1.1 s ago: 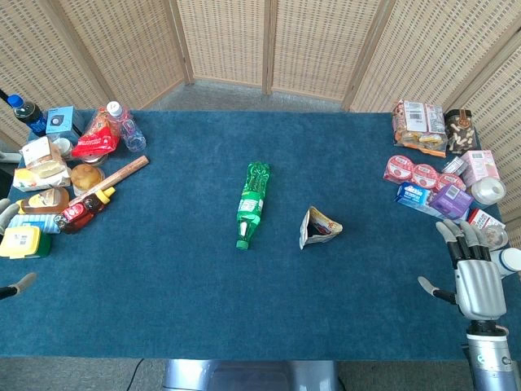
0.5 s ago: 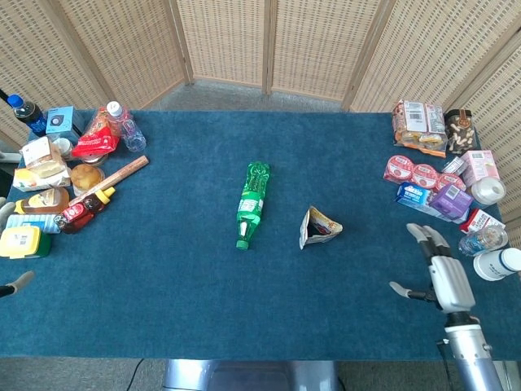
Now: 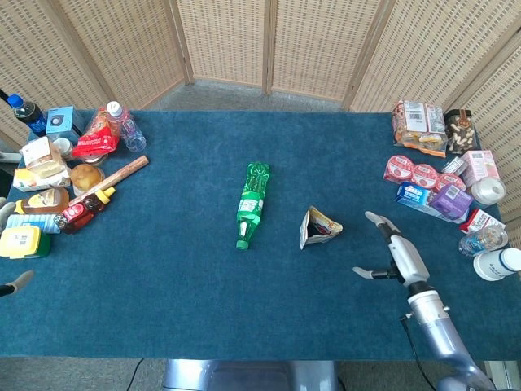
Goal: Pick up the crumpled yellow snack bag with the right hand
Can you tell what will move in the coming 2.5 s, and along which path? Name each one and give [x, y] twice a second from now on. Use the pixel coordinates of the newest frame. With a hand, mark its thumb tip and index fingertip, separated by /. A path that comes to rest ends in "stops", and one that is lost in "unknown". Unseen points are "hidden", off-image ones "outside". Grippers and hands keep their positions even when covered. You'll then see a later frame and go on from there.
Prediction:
crumpled yellow snack bag: [317, 227] [317, 227] [317, 227] [318, 227] [318, 226] [305, 242]
right hand: [353, 269]/[366, 213] [336, 257]/[349, 205] [319, 250]/[333, 199] [303, 248]/[318, 199] [300, 239]/[310, 205] [301, 248]/[309, 222]

